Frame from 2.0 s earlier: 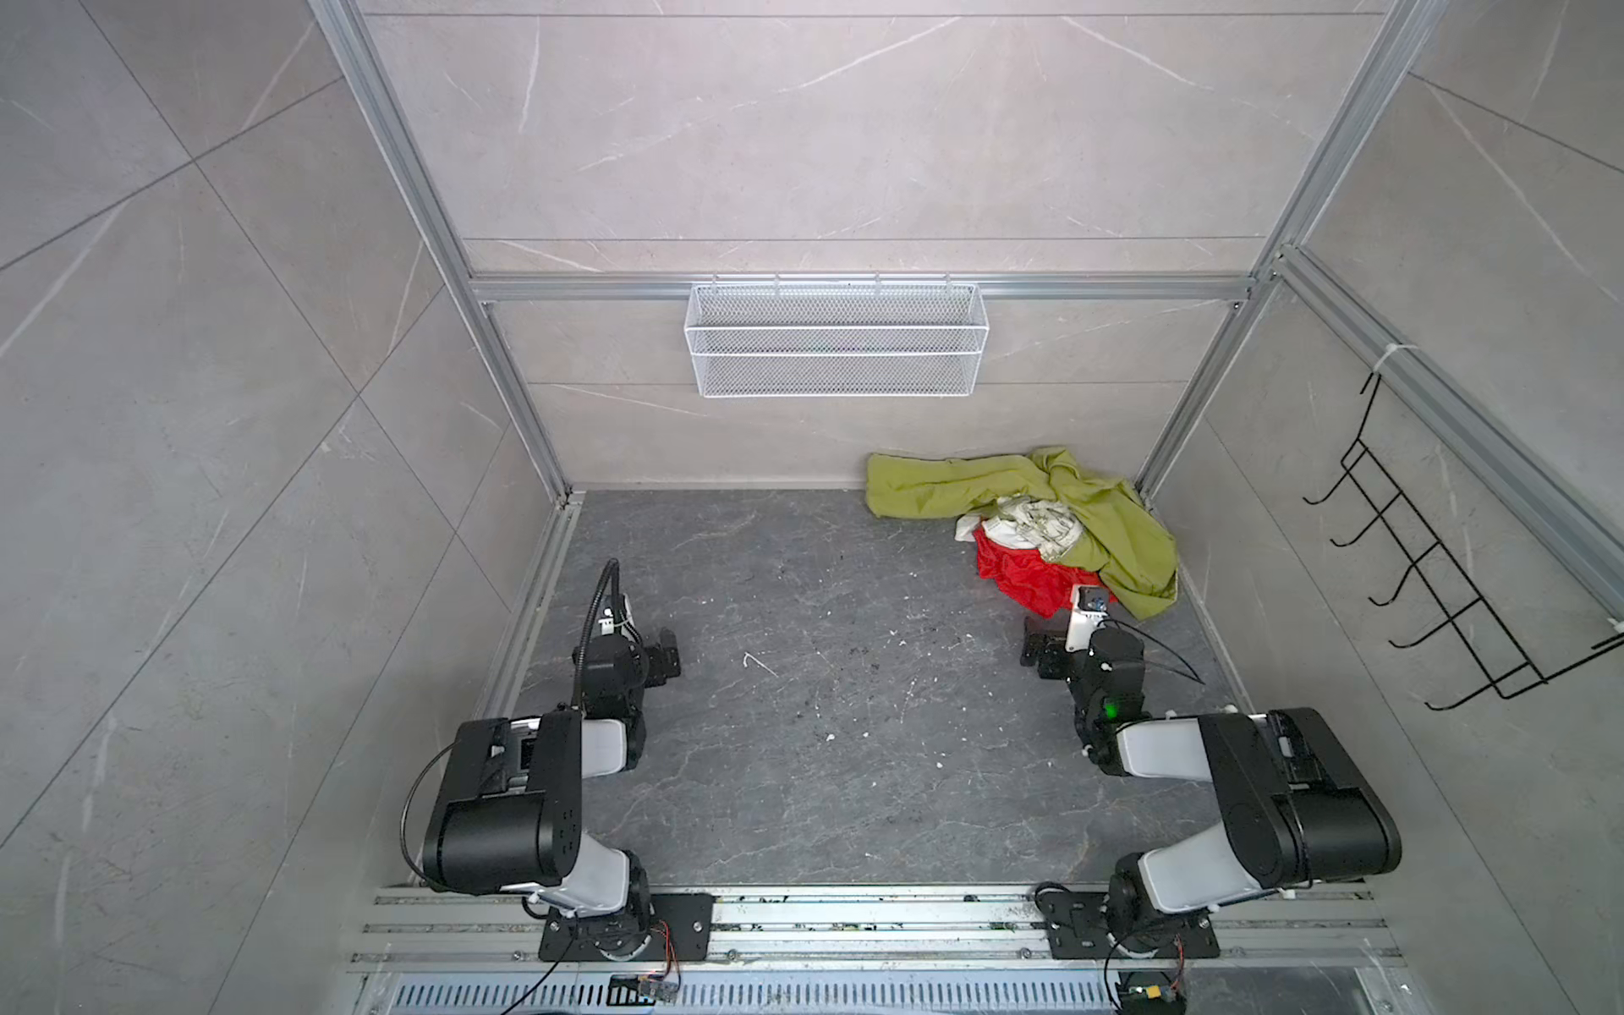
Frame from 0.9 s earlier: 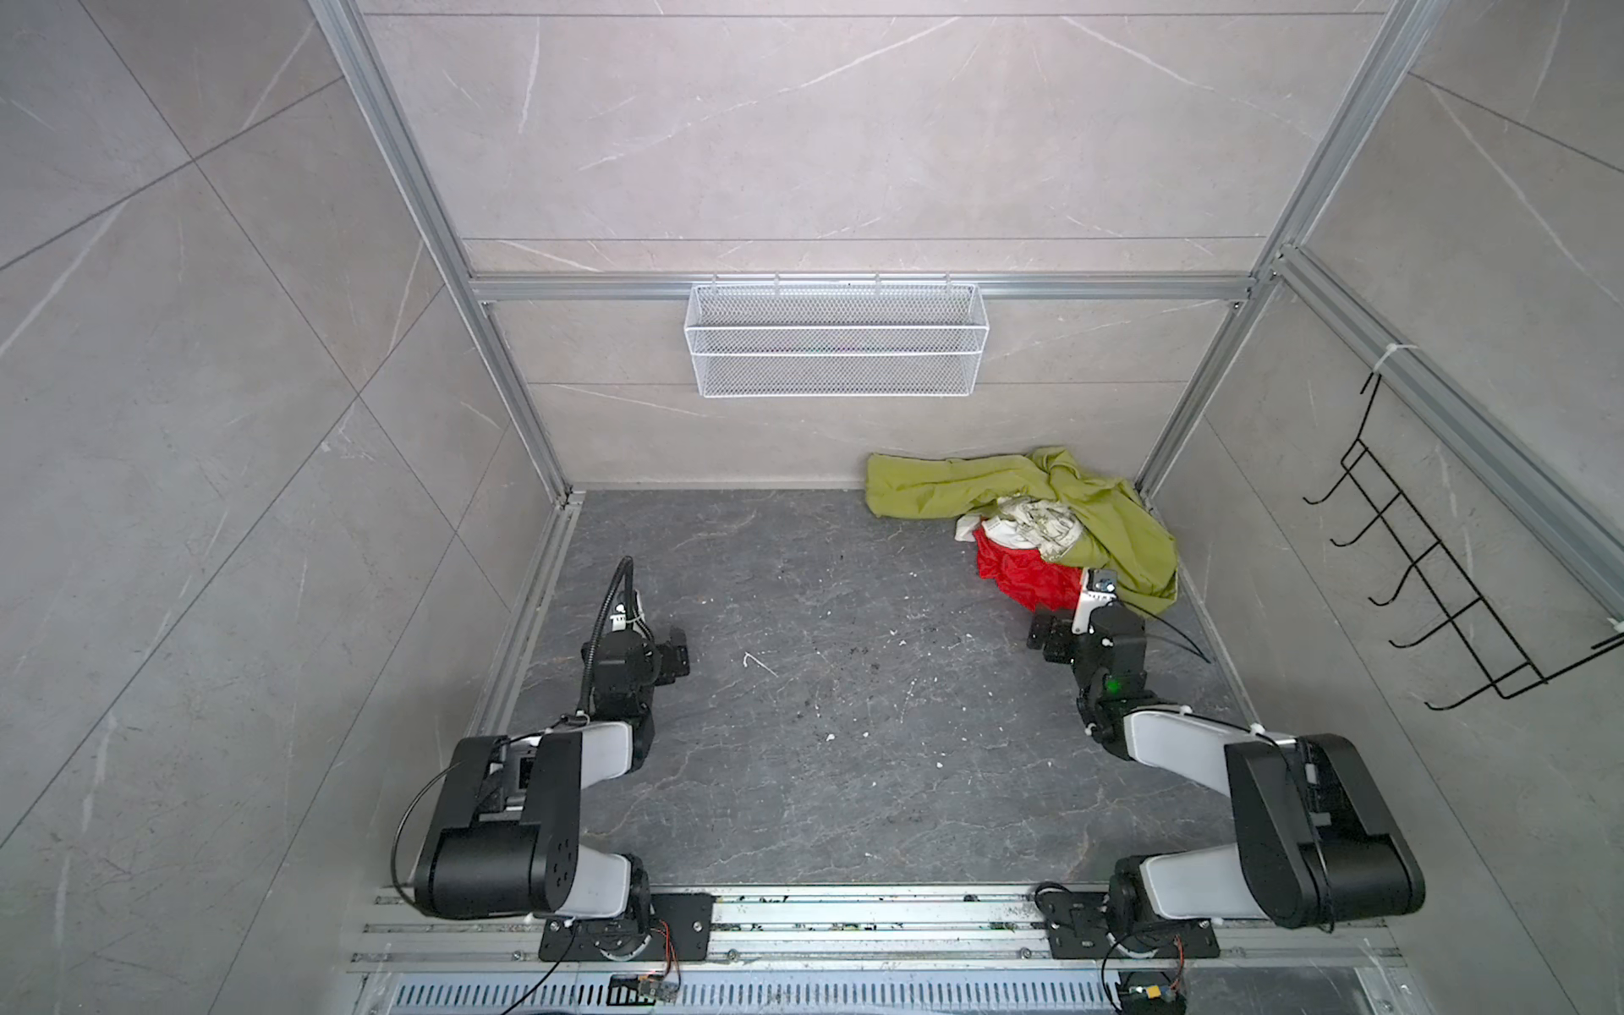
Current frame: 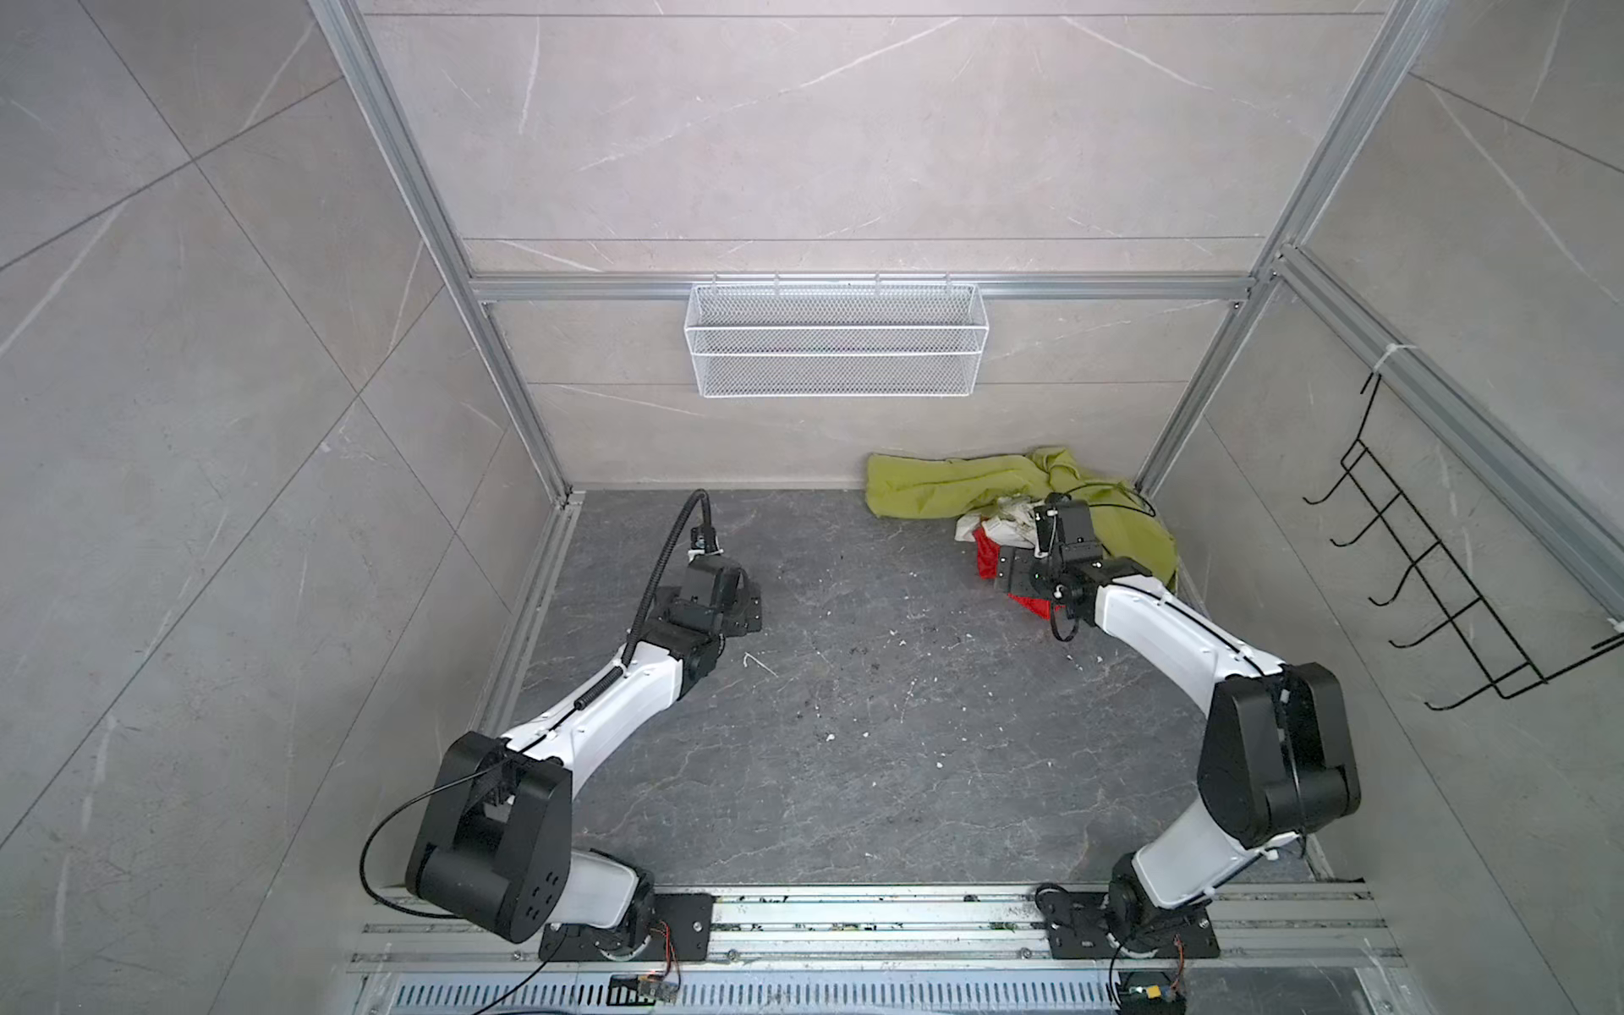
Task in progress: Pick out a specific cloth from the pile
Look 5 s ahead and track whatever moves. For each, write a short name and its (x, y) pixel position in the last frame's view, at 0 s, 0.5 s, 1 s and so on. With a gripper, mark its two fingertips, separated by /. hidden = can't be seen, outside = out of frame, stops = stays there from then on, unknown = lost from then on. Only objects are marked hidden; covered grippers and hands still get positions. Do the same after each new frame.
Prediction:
robot's left gripper: (680, 597)/(743, 593) (750, 612)/(800, 615) (758, 615)/(807, 618) (762, 615)/(811, 619) (764, 610)/(812, 615) (766, 613)/(815, 617) (776, 616)/(824, 621) (785, 617)/(834, 625) (786, 610)/(835, 618) (789, 612)/(839, 621) (798, 613)/(848, 624)
robot's right gripper: (1004, 568)/(1063, 574) (999, 590)/(1050, 587) (1007, 591)/(1049, 583) (1020, 585)/(1040, 581) (1030, 582)/(1033, 582) (1033, 565)/(1036, 565) (1042, 535)/(1044, 535) (1052, 516)/(1055, 516) (1045, 501)/(1048, 501) (1033, 501)/(1036, 501) (1047, 483)/(1050, 483)

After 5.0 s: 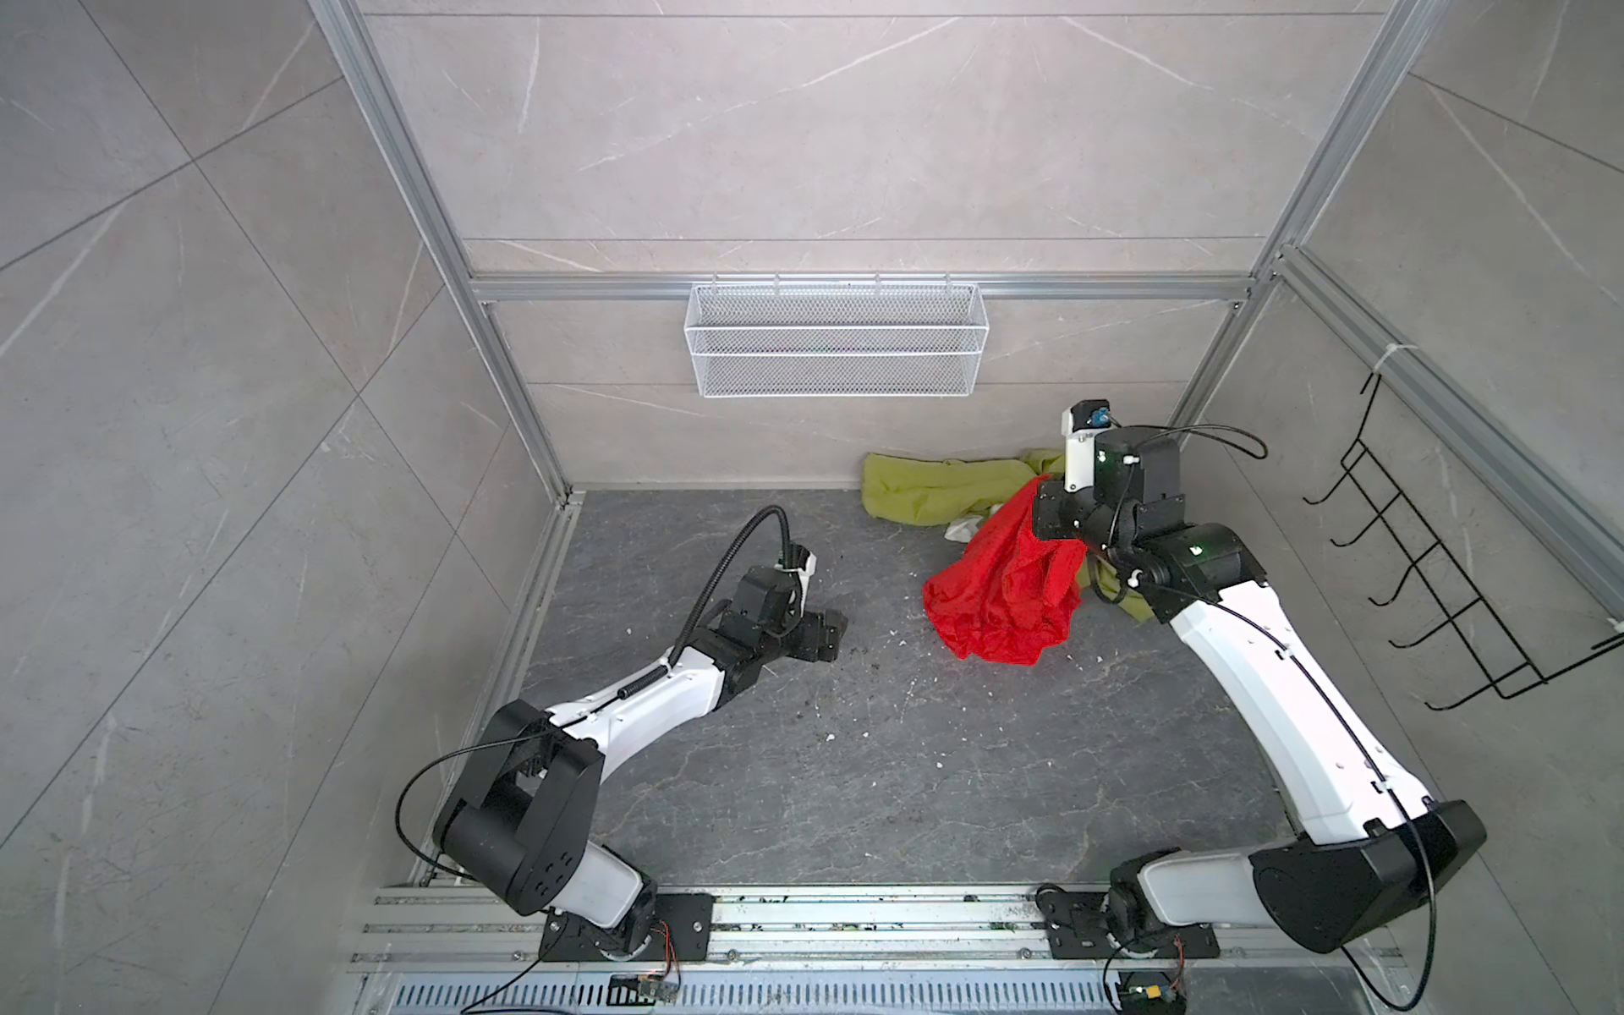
red cloth: (1010, 584) (1006, 588) (1005, 589) (1005, 589) (1007, 586) (1007, 586) (1001, 580) (992, 564) (975, 572) (960, 583) (937, 617)
robot's left gripper: (797, 614)/(846, 624) (869, 631)/(911, 664) (913, 616)/(947, 655) (928, 606)/(960, 640) (943, 618)/(950, 625) (944, 621)/(945, 622) (938, 596)/(940, 597) (920, 576)/(922, 578) (887, 578)/(889, 580) (857, 583)/(858, 585) (819, 598)/(821, 600)
robot's right gripper: (1046, 484)/(1050, 484) (1041, 481)/(1044, 480) (1039, 480)/(1042, 480) (1038, 481)/(1041, 480) (1038, 481)/(1041, 481) (1042, 480)/(1046, 480) (1060, 474)/(1064, 474) (1077, 456)/(1080, 456) (1087, 455)/(1091, 455) (1088, 468)/(1091, 467) (1077, 526)/(1080, 524)

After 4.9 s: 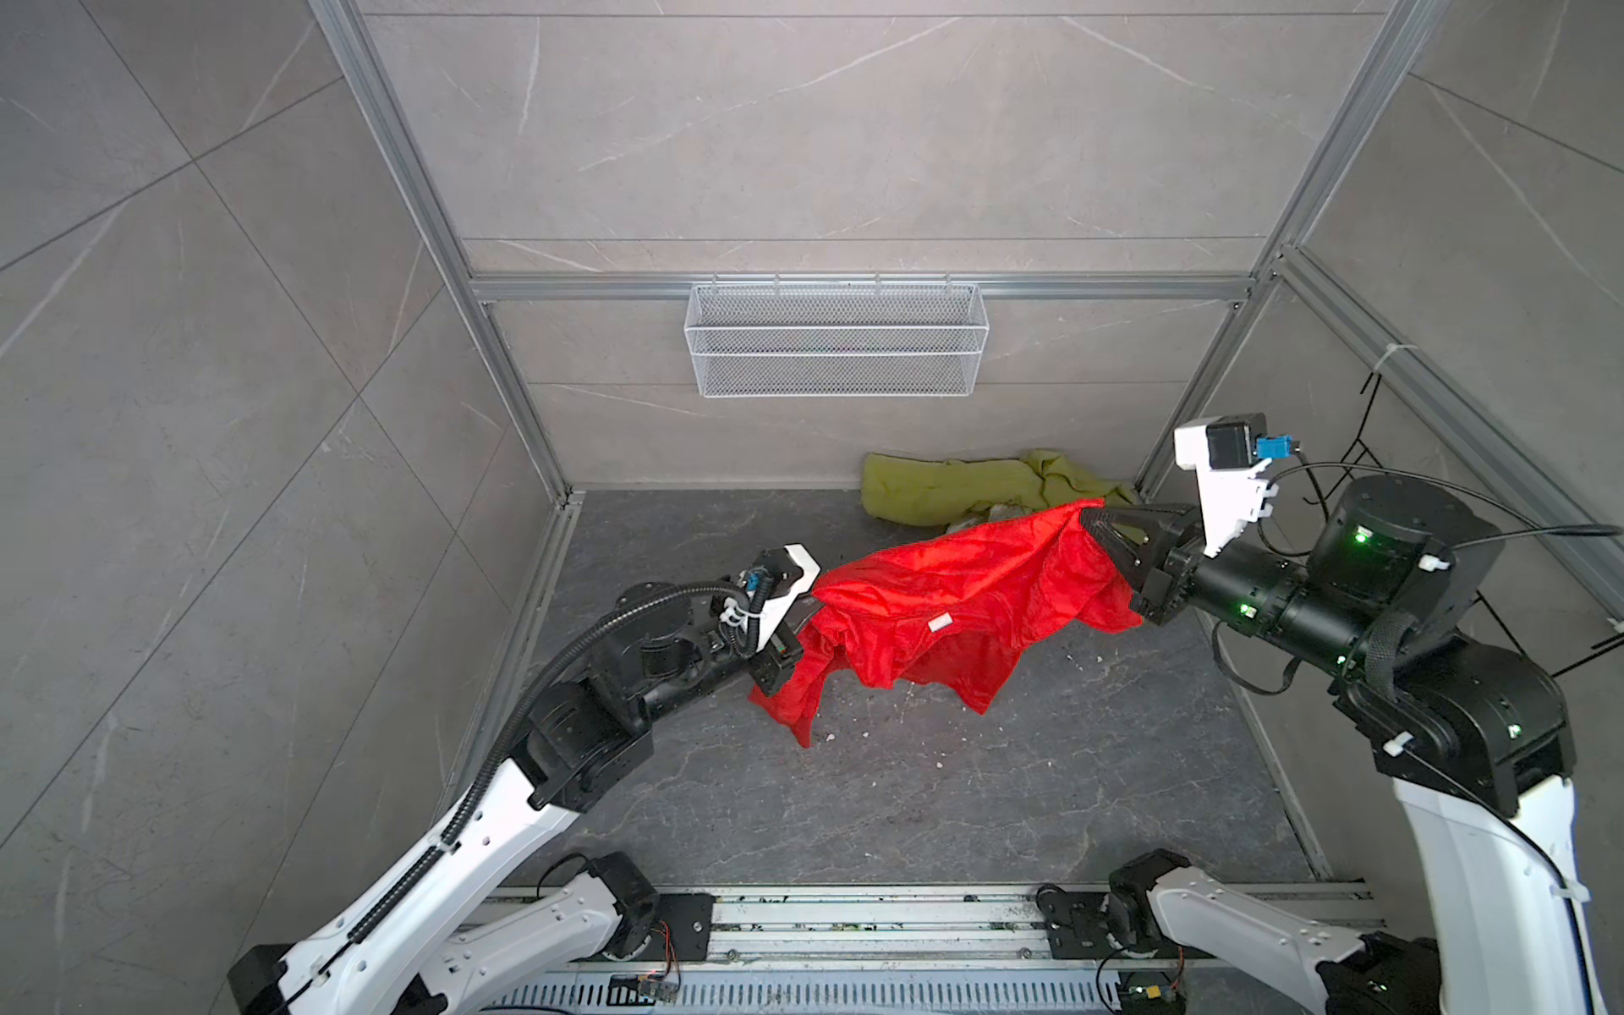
red cloth: (944, 609) (893, 672) (896, 706) (871, 724) (851, 747) stops
robot's left gripper: (827, 594)/(829, 595) (775, 640)/(776, 642) (803, 682)/(804, 683) (796, 686)/(797, 687) (791, 702)/(792, 703) (791, 708)/(792, 709) (794, 718)/(796, 718) (796, 731)/(797, 732) (793, 743)/(795, 743) (790, 750)/(792, 750) (760, 727)/(798, 741)
robot's right gripper: (1081, 513)/(1083, 512) (1057, 580)/(1058, 579) (1010, 597)/(1011, 596) (962, 643)/(963, 642) (907, 689)/(908, 688) (898, 699)/(899, 697) (898, 705)/(900, 704) (903, 720)/(905, 719) (916, 735)/(918, 734) (937, 750)/(940, 749) (939, 735)/(967, 725)

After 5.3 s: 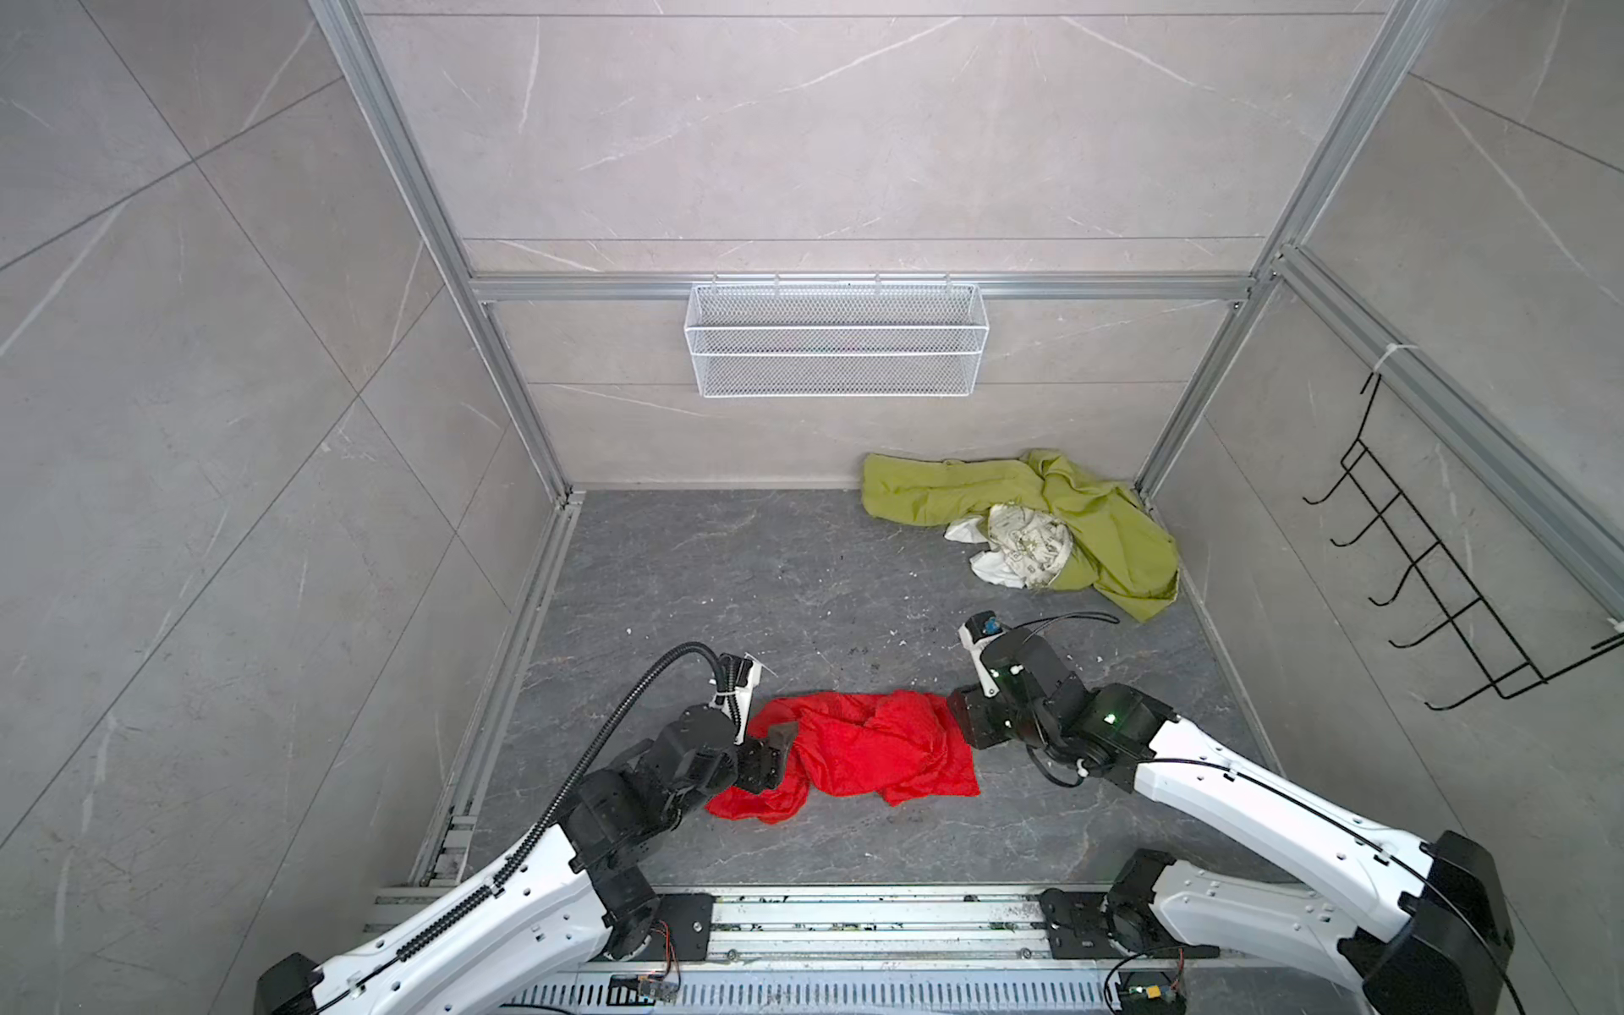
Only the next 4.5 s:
robot's left gripper: (746, 711)/(793, 727) (691, 697)/(759, 709) (613, 661)/(678, 654) (609, 655)/(668, 646) (609, 639)/(669, 630) stops
robot's right gripper: (949, 703)/(981, 693) (976, 636)/(1025, 624) (1006, 621)/(1067, 612) (1021, 597)/(1082, 592) (1020, 621)/(1083, 616) (1027, 622)/(1092, 623) (1035, 627)/(1100, 631) (1032, 611)/(1095, 614) (1030, 621)/(1091, 623) (1025, 623)/(1085, 623)

